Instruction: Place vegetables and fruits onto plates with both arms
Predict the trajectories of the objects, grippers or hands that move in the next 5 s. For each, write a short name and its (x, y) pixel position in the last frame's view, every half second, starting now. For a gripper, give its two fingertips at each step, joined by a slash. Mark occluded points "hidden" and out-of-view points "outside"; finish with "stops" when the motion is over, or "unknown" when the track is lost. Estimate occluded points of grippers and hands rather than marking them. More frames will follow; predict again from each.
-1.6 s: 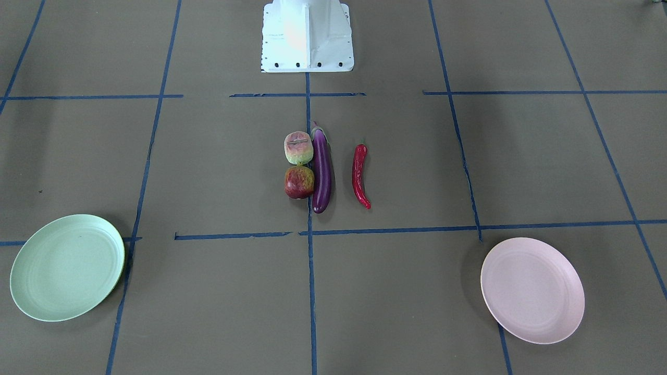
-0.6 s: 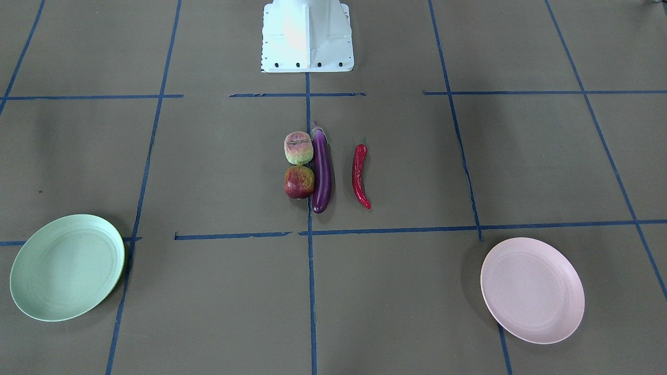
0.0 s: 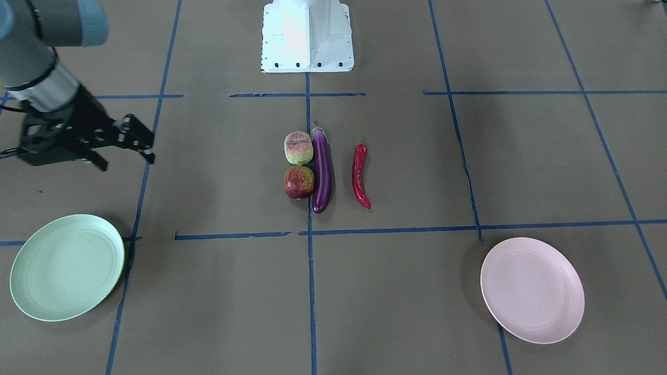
red pomegranate: (299, 182) (299, 182) (299, 182) (299, 182) (299, 182) (280, 194) (262, 206) (173, 225) (56, 247) (64, 243) (71, 240)
robot's right gripper: (153, 161)/(109, 168) (278, 168)/(238, 170) (319, 185)/(280, 184) (317, 188)/(280, 187) (316, 186)/(279, 185) (313, 186)/(283, 185) (294, 200)/(263, 198) (168, 238)/(132, 241) (76, 245)/(39, 252) (81, 240)/(36, 249) (122, 229)/(77, 237)

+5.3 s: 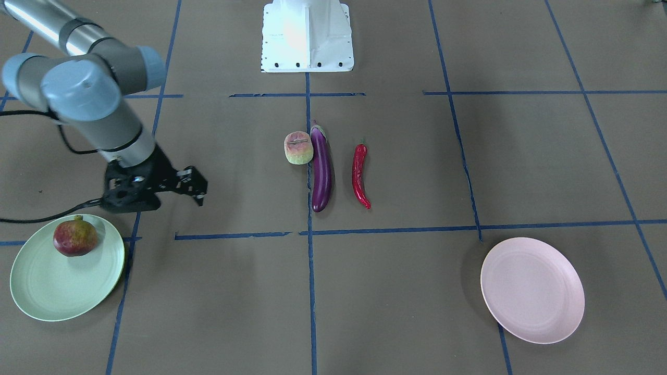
pink-green peach: (298, 148) (298, 148) (298, 148) (298, 148) (298, 148) (296, 156) (220, 201) (131, 251) (65, 287) (55, 285) (45, 283)
robot's right gripper: (196, 205)/(154, 209) (292, 148)/(255, 147) (316, 137)/(281, 135) (315, 143)/(280, 141) (316, 147)/(281, 145) (312, 153)/(285, 152) (250, 201)/(218, 200) (139, 249)/(102, 253) (77, 283)/(38, 289) (63, 278)/(16, 284) outside

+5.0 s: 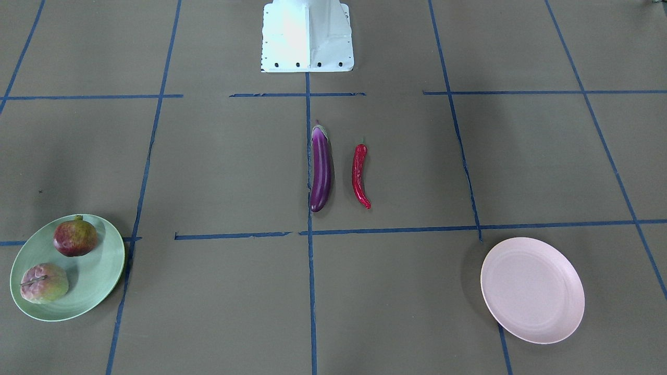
purple eggplant: (321, 169) (321, 169) (321, 169) (321, 169) (321, 169) (323, 170) (329, 175) (334, 179) (420, 229) (508, 278) (520, 280)
robot's left gripper: outside outside (621, 154)/(578, 144) (438, 137)/(399, 130) (343, 153)/(306, 154) (333, 160)/(300, 164) (333, 164)/(314, 166) (335, 171)/(324, 172) (444, 224)/(432, 225) (514, 272)/(503, 273) (524, 268)/(490, 270)

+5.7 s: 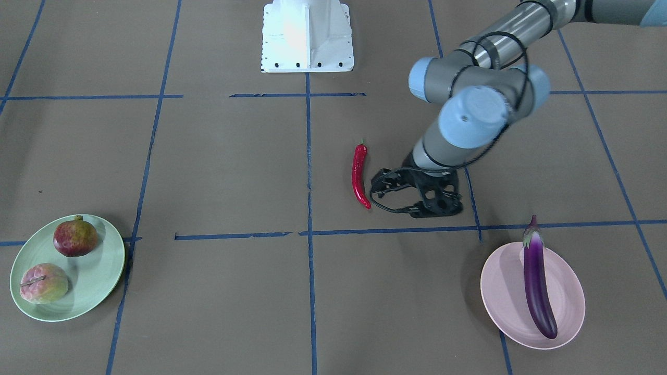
red chili pepper: (360, 176) (360, 176) (366, 181) (393, 200) (435, 232) (478, 265) (509, 288) stops
robot's left gripper: (414, 191)/(377, 193) (372, 164)/(339, 166) (365, 164)/(346, 165) (392, 190)/(383, 192) (499, 249)/(489, 250) (539, 267)/(516, 268) (588, 262)/(543, 259) outside/(664, 221) outside outside outside

